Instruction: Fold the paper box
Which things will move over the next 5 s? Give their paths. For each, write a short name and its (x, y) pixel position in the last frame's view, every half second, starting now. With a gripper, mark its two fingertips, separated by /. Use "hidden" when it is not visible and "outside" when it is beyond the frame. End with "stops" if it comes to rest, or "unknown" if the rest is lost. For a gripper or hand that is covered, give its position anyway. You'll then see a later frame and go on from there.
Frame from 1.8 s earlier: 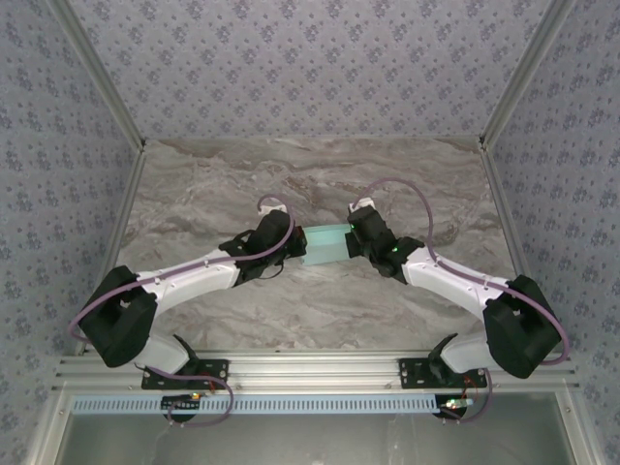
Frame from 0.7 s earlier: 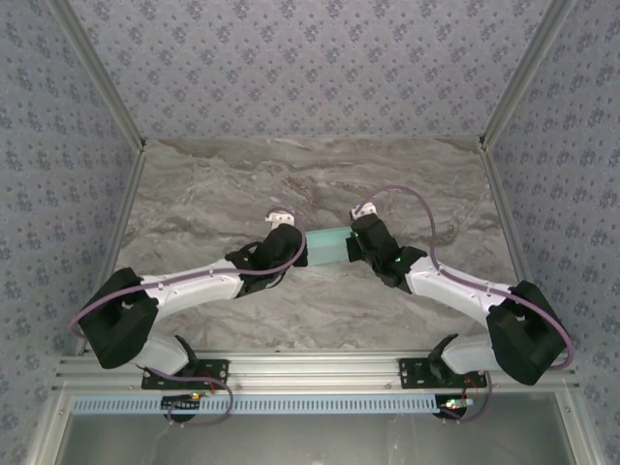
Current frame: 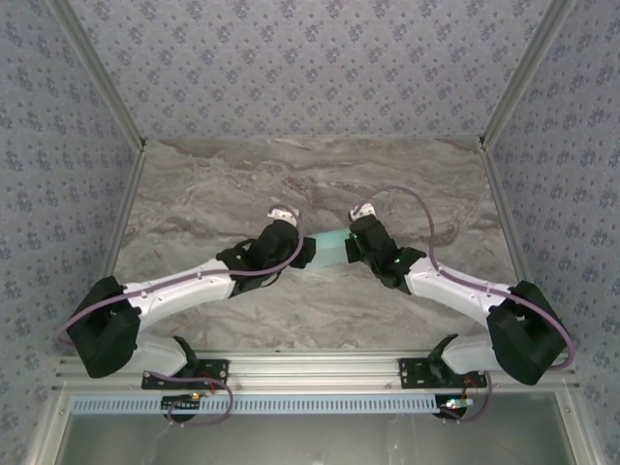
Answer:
robot's left gripper: (294, 240)/(310, 242) (285, 215)/(304, 217) (291, 227)/(309, 229) (296, 231)/(314, 233) (301, 232)/(319, 235) (301, 232)/(319, 235) (301, 233)/(319, 236) (298, 234)/(318, 237) (291, 229)/(314, 231) (285, 243)/(302, 241) (291, 245)/(303, 243)
robot's right gripper: (356, 235)/(356, 235) (355, 235)/(356, 235) (355, 235)/(356, 235) (357, 236)/(358, 236) (353, 239)/(365, 235) (360, 220)/(374, 218) (357, 231)/(368, 231) (355, 231)/(363, 231) stops

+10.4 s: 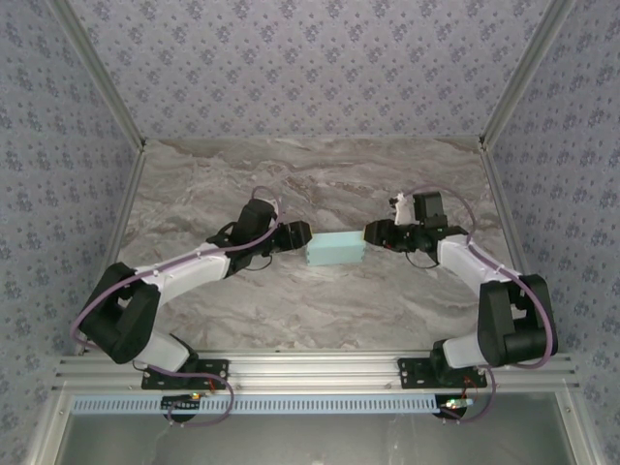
mint green paper box: (336, 248) (334, 249) (332, 235) (331, 222) (330, 224) (328, 228) stops
robot's left gripper: (292, 236)/(309, 232) (297, 238)/(313, 234) (304, 240)/(316, 237) (298, 214)/(309, 210) (298, 222)/(310, 219) (298, 244)/(312, 240) (282, 232)/(302, 229) (216, 214)/(251, 212) (166, 224)/(202, 214) (171, 234)/(205, 229) (173, 222)/(205, 217)
robot's right gripper: (363, 235)/(373, 238) (360, 238)/(371, 242) (355, 236)/(363, 238) (349, 206)/(356, 208) (348, 219)/(356, 222) (346, 242)/(357, 245) (358, 231)/(373, 231) (389, 198)/(427, 194) (405, 204)/(442, 205) (406, 226)/(440, 225) (414, 222)/(449, 222)

